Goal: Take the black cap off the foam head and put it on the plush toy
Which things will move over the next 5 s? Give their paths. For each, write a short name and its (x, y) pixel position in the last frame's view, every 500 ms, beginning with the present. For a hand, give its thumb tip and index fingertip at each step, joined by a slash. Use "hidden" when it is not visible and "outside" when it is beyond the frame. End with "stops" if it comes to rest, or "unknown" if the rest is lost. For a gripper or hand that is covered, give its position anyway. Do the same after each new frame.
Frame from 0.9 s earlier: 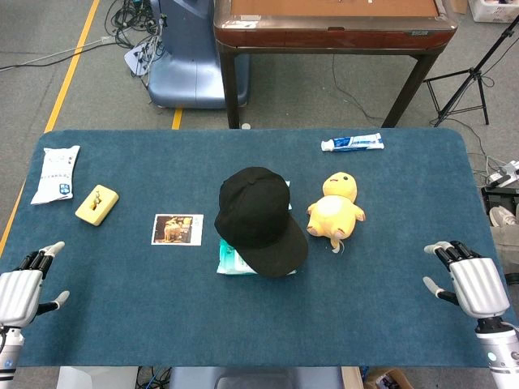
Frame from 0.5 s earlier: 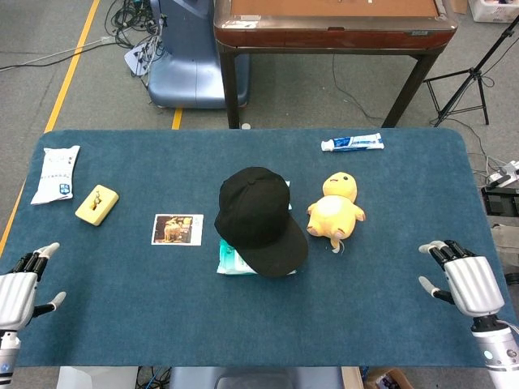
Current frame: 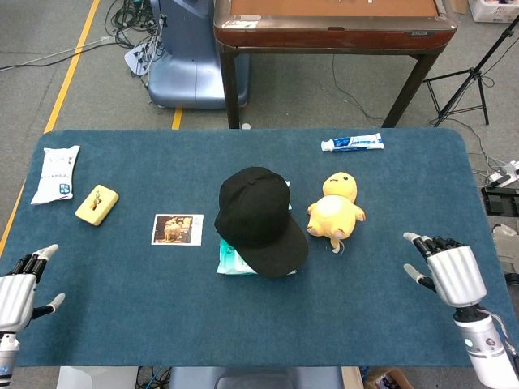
black baseball cap: (259, 221) (259, 221) (259, 221) (259, 221) (259, 221) (258, 221) (259, 220) (258, 217) (253, 207) (248, 191) (250, 155)
left robot hand: (63, 295)/(57, 246) (58, 297)/(49, 248) (55, 298)/(45, 249) (54, 298)/(43, 250) (53, 298)/(42, 250) (53, 298)/(41, 250) (53, 298)/(41, 250) (53, 298)/(41, 250) (52, 299)/(41, 250) (50, 299)/(39, 250) (49, 300)/(36, 250)
right robot hand: (405, 266)/(405, 235) (355, 260)/(347, 232) (322, 260)/(309, 235) (306, 256)/(292, 235) (298, 252)/(284, 234) (293, 251)/(283, 239) (292, 251)/(284, 242) (289, 246)/(282, 237) (286, 233)/(279, 224) (284, 216)/(277, 207) (289, 184)/(283, 174)

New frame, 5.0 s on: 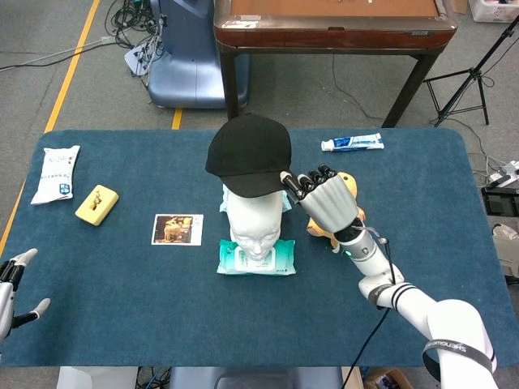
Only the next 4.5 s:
black baseball cap: (250, 155) (285, 140) (375, 130) (396, 140) (375, 155) (353, 181) (351, 204) (348, 208) stops
left robot hand: (49, 300)/(36, 250) (48, 299)/(36, 250) (48, 299)/(35, 250) (47, 299)/(34, 250) (47, 299)/(34, 250) (47, 299)/(34, 250) (47, 299)/(34, 250) (48, 299)/(35, 251) (51, 298)/(41, 253) (55, 298)/(49, 256)
right robot hand: (289, 184)/(283, 174) (325, 177)/(319, 166) (398, 169)/(397, 160) (403, 167)/(404, 160) (384, 176)/(384, 169) (366, 209)/(362, 194) (364, 246)/(355, 211) (382, 255)/(378, 223) (428, 253)/(436, 232) (451, 258)/(463, 235)

